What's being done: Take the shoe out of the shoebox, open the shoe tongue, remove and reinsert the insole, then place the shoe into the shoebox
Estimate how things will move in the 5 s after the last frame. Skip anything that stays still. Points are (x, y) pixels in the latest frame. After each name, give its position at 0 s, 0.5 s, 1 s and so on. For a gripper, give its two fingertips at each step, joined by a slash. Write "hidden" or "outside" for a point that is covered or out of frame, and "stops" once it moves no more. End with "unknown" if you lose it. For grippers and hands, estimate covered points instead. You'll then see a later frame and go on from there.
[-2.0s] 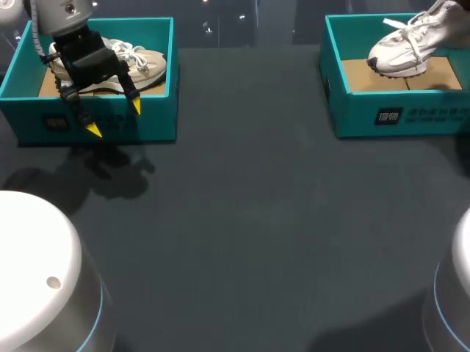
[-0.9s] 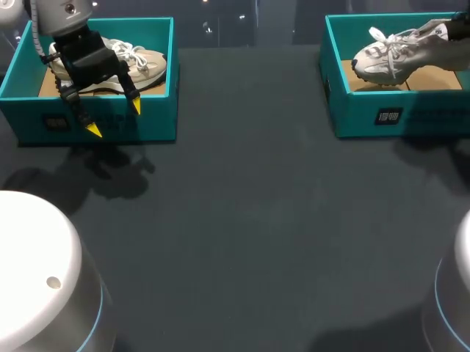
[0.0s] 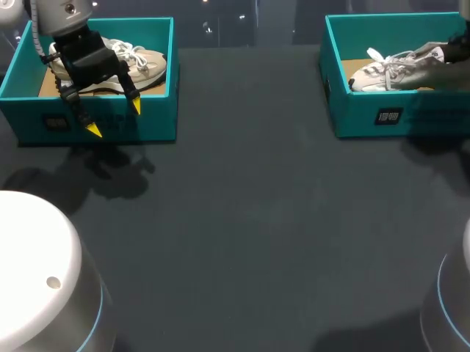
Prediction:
off-white sneaker: (411, 72) (411, 79) (410, 85) stops
robot's left gripper: (134, 116)/(101, 136) (134, 116)/(101, 136) (134, 116)/(101, 136) (134, 116)/(101, 136) (134, 116)/(101, 136) (134, 116)/(101, 136) (134, 116)/(101, 136) (134, 116)/(101, 136) (134, 116)/(101, 136) (124, 111)/(88, 129) (83, 89)/(41, 93)
robot's right gripper: outside (468, 79)/outside (464, 86)/outside (462, 88)/(469, 88) (461, 93)/(467, 93) (455, 95)/outside (445, 87)/outside (449, 65)/outside (459, 59)/outside stops

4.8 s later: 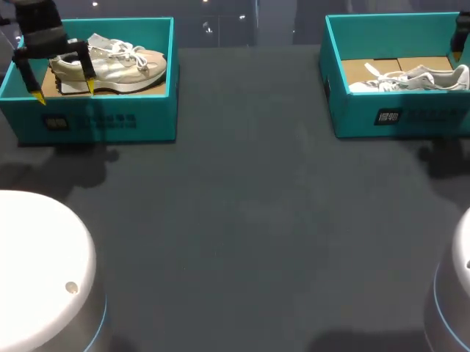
beige and white sneaker: (108, 65) (108, 65) (108, 65) (108, 65) (108, 65) (108, 65) (108, 65) (108, 65) (106, 63) (102, 54) (98, 45)
robot's left gripper: (87, 93)/(46, 103) (79, 86)/(37, 88) (50, 63)/(9, 64) (53, 52)/(14, 53) (63, 49)/(27, 49) (72, 48)/(38, 48) (71, 55)/(42, 55) (73, 66)/(47, 66) (72, 72)/(49, 71) (60, 72)/(54, 72) (51, 61)/(45, 61)

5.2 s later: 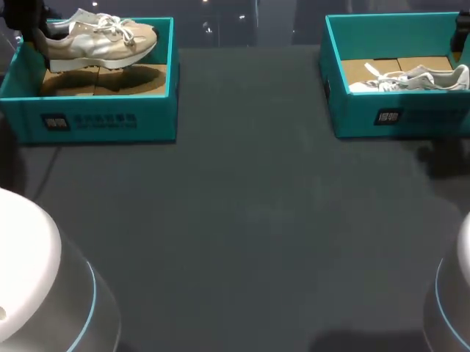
beige and white sneaker: (97, 41) (91, 16) (90, 7) (121, 21) (160, 40) (200, 77) (240, 120) (272, 166) (288, 198) (293, 213) (292, 216)
robot's left gripper: (44, 50)/(37, 50) (31, 20)/(24, 19) (28, 12)/(21, 11) (43, 9)/(35, 8) (84, 38)/(75, 37) (138, 83)/(129, 82) (168, 121)/(160, 121) (193, 163)/(185, 162) (216, 191)/(209, 190) (224, 205)/(216, 204) (226, 207)/(215, 205)

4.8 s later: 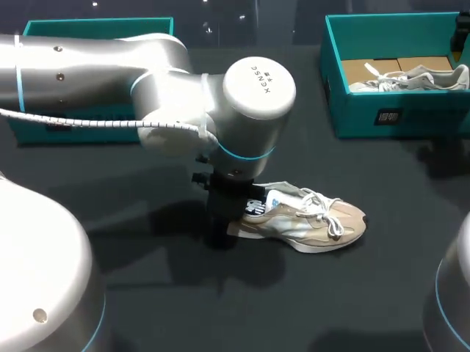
robot's left gripper: (224, 208)/(217, 206) (241, 197)/(212, 196) (229, 168)/(189, 183) (218, 162)/(183, 184) (198, 160)/(175, 188) (186, 173)/(176, 199) (174, 185)/(166, 212) (171, 185)/(165, 215) (173, 189)/(168, 221) (186, 189)/(181, 221) (205, 190)/(199, 221)

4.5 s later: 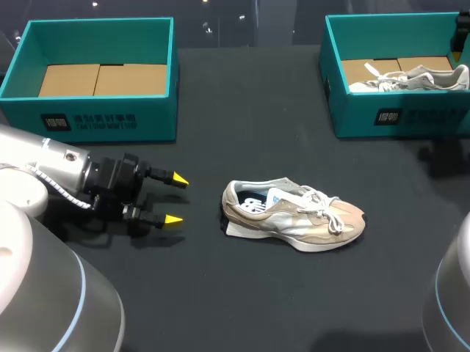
robot's left gripper: (186, 189)/(181, 221) (205, 190)/(199, 221) (221, 191)/(215, 222) (234, 196)/(228, 227) (246, 198)/(241, 229) (256, 201)/(252, 231) (254, 203)/(253, 232) stops
robot's right gripper: (457, 61)/outside (457, 61)/outside (457, 61)/outside (457, 61)/outside (457, 61)/outside (457, 61)/outside (457, 61)/outside (457, 61)/outside (457, 61)/outside (442, 68)/outside (383, 95)/(431, 98)

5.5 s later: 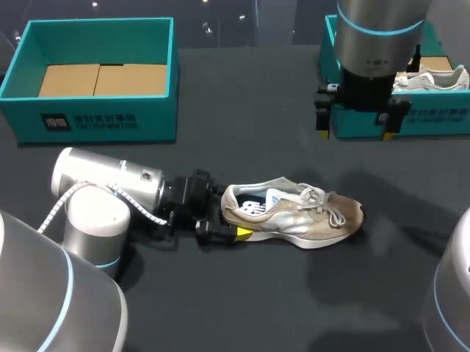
robot's right gripper: (327, 138)/(377, 139) (320, 141)/(369, 140) (275, 170)/(322, 164) (267, 183)/(313, 178) (260, 194)/(304, 189) (254, 207)/(296, 200) (253, 205)/(292, 196) (262, 205)/(299, 193) (274, 205)/(310, 191) (284, 198)/(306, 190) (290, 190)/(292, 190)

